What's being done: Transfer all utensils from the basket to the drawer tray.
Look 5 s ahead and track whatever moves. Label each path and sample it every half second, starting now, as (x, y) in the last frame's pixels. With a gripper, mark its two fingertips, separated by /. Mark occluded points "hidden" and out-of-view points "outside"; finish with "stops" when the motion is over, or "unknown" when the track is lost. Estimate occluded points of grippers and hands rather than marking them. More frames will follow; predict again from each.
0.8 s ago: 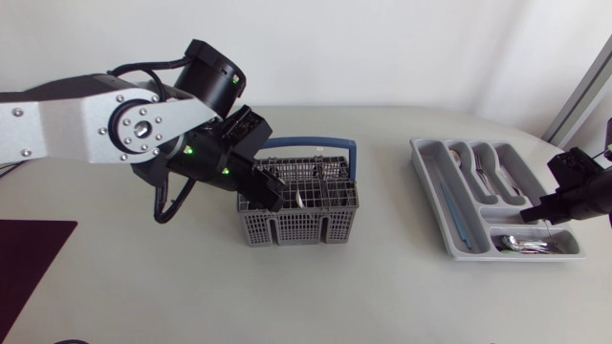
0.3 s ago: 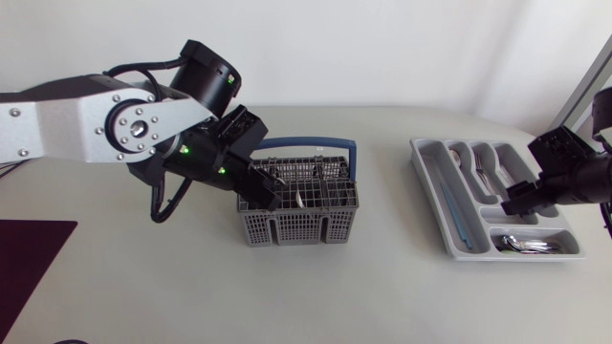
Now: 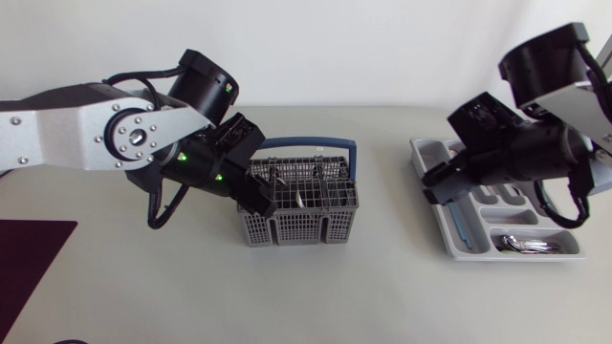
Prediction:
small metal spoon: (302, 210) (302, 210) (302, 210) (302, 210) (302, 210) (302, 197) (304, 186) (399, 163) (514, 195) (537, 234) (536, 242)
robot's left gripper: (257, 185)/(272, 197) (250, 185)/(265, 197) (244, 188)/(258, 199) (256, 205)/(267, 220) (259, 216)/(268, 233) (260, 214)/(269, 232) (264, 217)/(273, 235) (263, 216)/(272, 235) (265, 218)/(274, 237) (265, 218)/(275, 238) (264, 210)/(275, 230)
robot's right gripper: (419, 185)/(448, 167) (313, 193)/(345, 183) (291, 197)/(313, 193) (295, 198)/(305, 197) (294, 194)/(296, 194) (292, 177)/(292, 177) (295, 163)/(295, 163) (382, 122)/(383, 122) (521, 188)/(522, 188) (539, 221)/(541, 221) (512, 222)/(548, 218)

